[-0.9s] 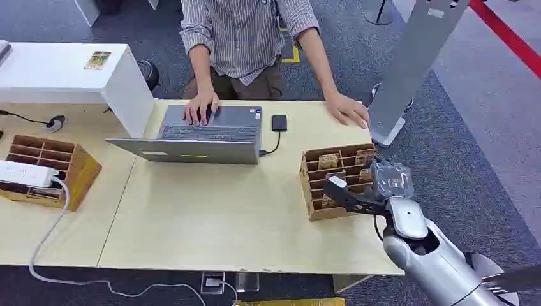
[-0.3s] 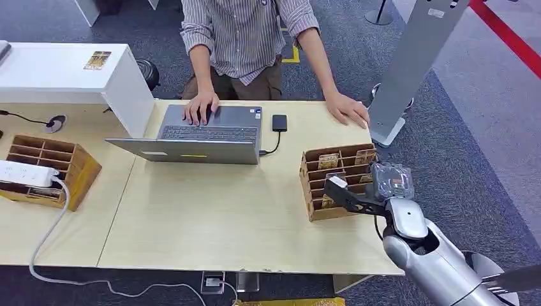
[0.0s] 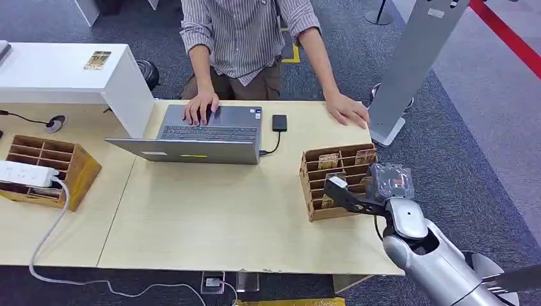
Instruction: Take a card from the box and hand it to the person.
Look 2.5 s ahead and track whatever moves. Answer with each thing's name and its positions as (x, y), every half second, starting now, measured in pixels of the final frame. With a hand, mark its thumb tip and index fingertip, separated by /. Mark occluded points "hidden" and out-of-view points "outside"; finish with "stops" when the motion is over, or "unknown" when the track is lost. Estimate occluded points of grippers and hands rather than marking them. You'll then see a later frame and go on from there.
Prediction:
small printed card: (369, 179) hidden hidden hidden hidden (315, 110)
five-fingered robot hand: (369, 183)/(370, 173) (371, 182)/(371, 173) (371, 181)/(371, 172) (353, 159)/(353, 150) (335, 136)/(335, 127) (317, 114)/(317, 105)
human hand on the right: (346, 123)/(365, 128) (343, 133)/(367, 138) (343, 133)/(367, 138) (332, 124)/(348, 133) (321, 116)/(330, 128) (309, 107)/(311, 123)

